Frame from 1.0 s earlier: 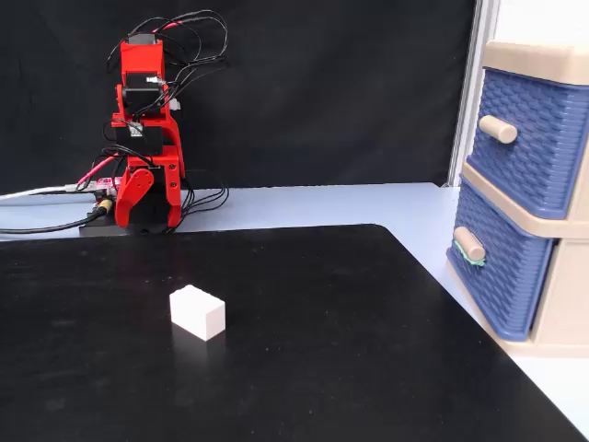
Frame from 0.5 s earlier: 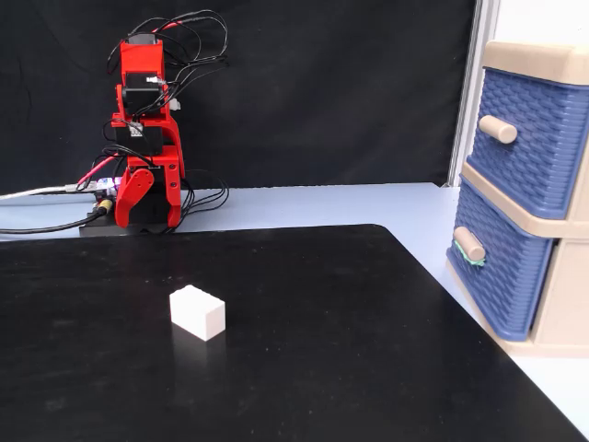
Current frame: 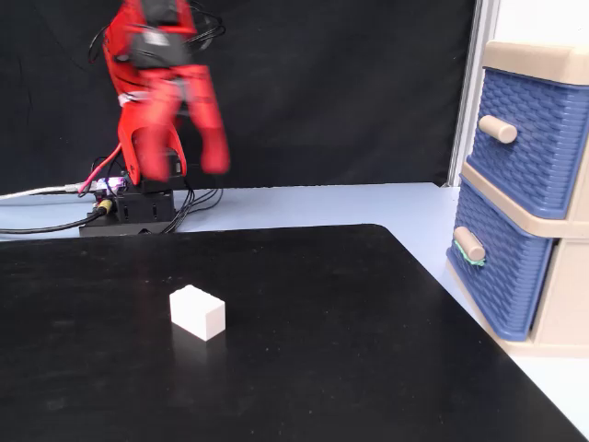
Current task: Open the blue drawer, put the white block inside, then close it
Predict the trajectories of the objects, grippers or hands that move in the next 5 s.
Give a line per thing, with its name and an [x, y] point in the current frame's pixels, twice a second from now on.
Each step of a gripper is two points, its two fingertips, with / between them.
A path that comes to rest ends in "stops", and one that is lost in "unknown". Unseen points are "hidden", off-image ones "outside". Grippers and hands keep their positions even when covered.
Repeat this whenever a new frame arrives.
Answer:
white block: [197, 312] [197, 312] [197, 312] [197, 312] [197, 312] [197, 312] [197, 312] [197, 312] [199, 314] [203, 237] [362, 136]
blue drawer with green-trimmed handle: [534, 258] [534, 258] [534, 258] [530, 257] [509, 256] [483, 254] stops
red robot gripper: [157, 179]/[217, 171] [355, 257]/[387, 215] [443, 261]/[458, 209] [466, 271]/[479, 229] [426, 268]/[435, 245] [318, 262]/[338, 249] [201, 248]/[253, 240] [175, 291]/[233, 282] [183, 333]/[224, 322] [180, 241]/[227, 231] [335, 138]/[375, 103]

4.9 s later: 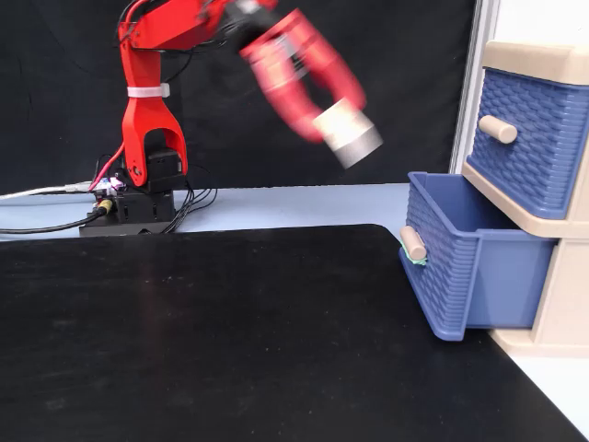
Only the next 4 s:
white block: [348, 134] [421, 144] [465, 151] hidden hidden hidden hidden hidden hidden
blue drawer with green-trimmed handle: [483, 254] [483, 254] [483, 254] [486, 254] [508, 256] [539, 258] stops
red robot gripper: [318, 139]/[361, 105] [399, 134]/[433, 97] [399, 152]/[441, 122] [326, 201]/[384, 187] [390, 247]/[443, 229] [393, 244]/[449, 224] [295, 234]/[349, 220] [196, 224]/[249, 217] [117, 216]/[168, 214]

